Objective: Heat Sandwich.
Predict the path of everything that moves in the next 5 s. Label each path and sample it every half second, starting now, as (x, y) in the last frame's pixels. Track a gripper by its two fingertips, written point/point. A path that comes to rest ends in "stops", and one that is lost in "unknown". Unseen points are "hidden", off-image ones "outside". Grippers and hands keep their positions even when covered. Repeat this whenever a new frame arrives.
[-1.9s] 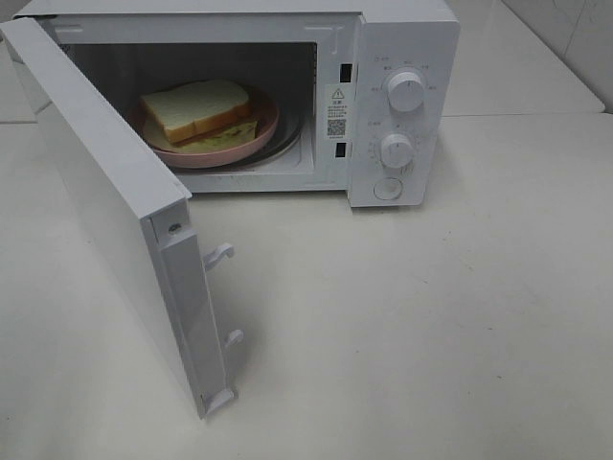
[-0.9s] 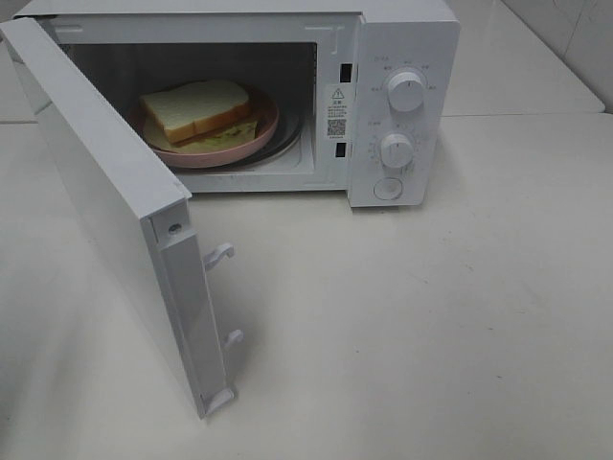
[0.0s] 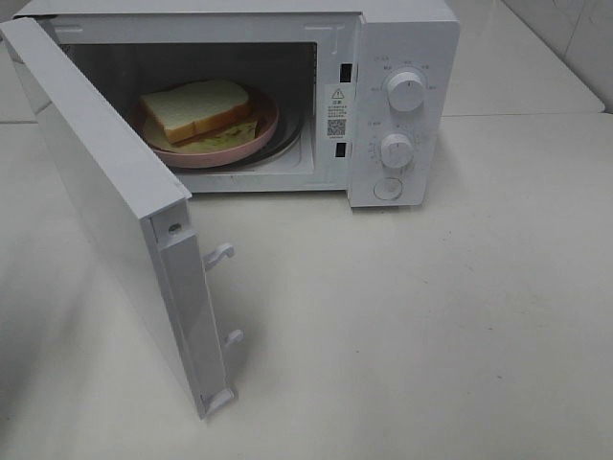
white microwave door: (117, 208) (117, 208) (117, 208) (132, 201) (154, 178) (175, 156) (191, 133) (192, 120) (193, 115) stops
left gripper: outside outside (52, 146)/(55, 154) (90, 159)/(93, 167) (137, 150)/(142, 156) (184, 141)/(190, 145) (225, 121)/(231, 125) (249, 104)/(256, 107) (269, 104)/(277, 107) (271, 112)/(279, 114) (262, 199)/(272, 199)

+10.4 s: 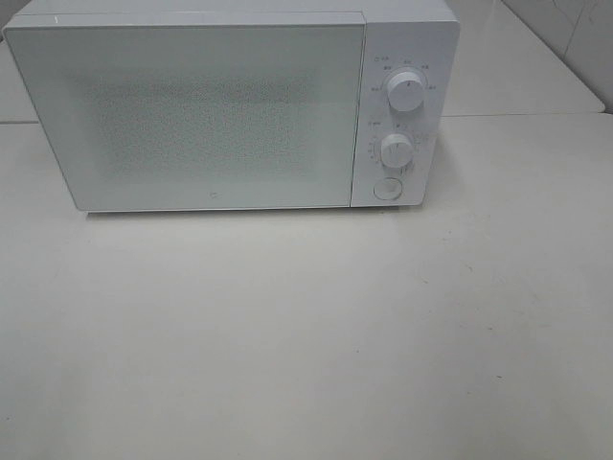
right gripper: outside outside outside outside outside (484, 180)/(530, 181) (432, 169)/(484, 174) (385, 158)/(445, 166) (370, 150)/(433, 154) (368, 145)/(428, 149) (364, 145)/(424, 148)

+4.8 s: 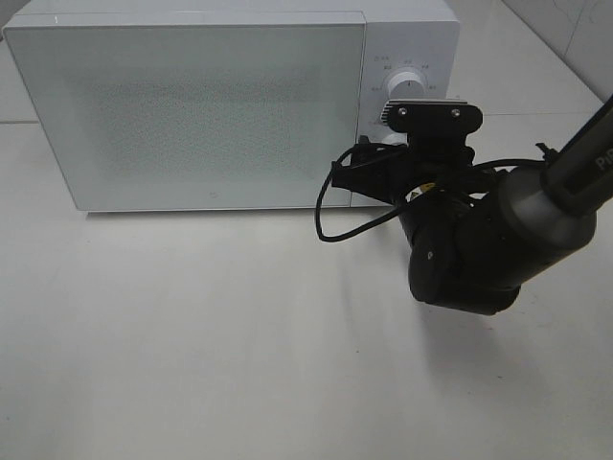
right gripper: (363, 145)/(424, 148) (367, 146)/(423, 149) (379, 148)/(414, 150) (379, 148)/(414, 150) (379, 147)/(414, 151) (381, 143)/(412, 157) (384, 138)/(410, 161) (390, 135)/(404, 166) (397, 134)/(396, 167) (403, 135)/(390, 167) (403, 134)/(390, 168)

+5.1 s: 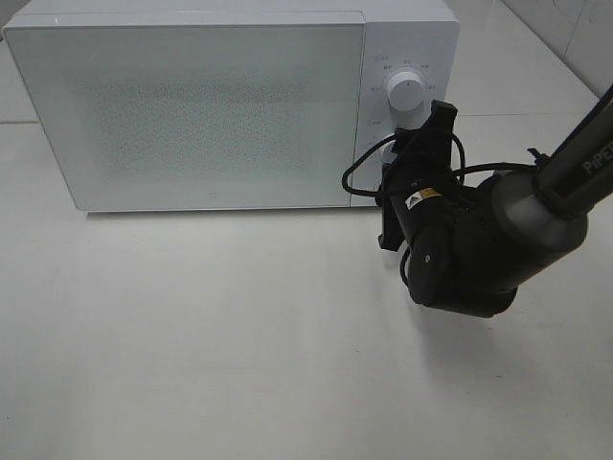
right gripper: (403, 134)/(390, 168) (402, 134)/(389, 171) (405, 131)/(388, 182) (404, 138)/(386, 195) (395, 160)/(378, 208) (386, 183)/(369, 220) (379, 221)/(374, 237) (399, 244)/(411, 236) (462, 213)/(469, 204) (572, 198)/(576, 187) outside

